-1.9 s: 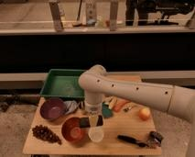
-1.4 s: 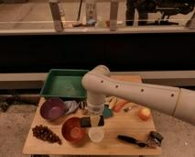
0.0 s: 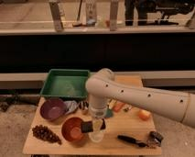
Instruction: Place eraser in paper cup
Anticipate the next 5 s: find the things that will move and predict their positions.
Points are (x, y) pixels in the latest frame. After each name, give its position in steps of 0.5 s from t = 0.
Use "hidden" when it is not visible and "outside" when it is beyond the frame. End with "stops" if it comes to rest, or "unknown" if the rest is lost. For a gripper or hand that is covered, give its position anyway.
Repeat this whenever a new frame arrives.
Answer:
black rectangular eraser: (93, 126) (93, 127) (98, 125) (102, 124) stops

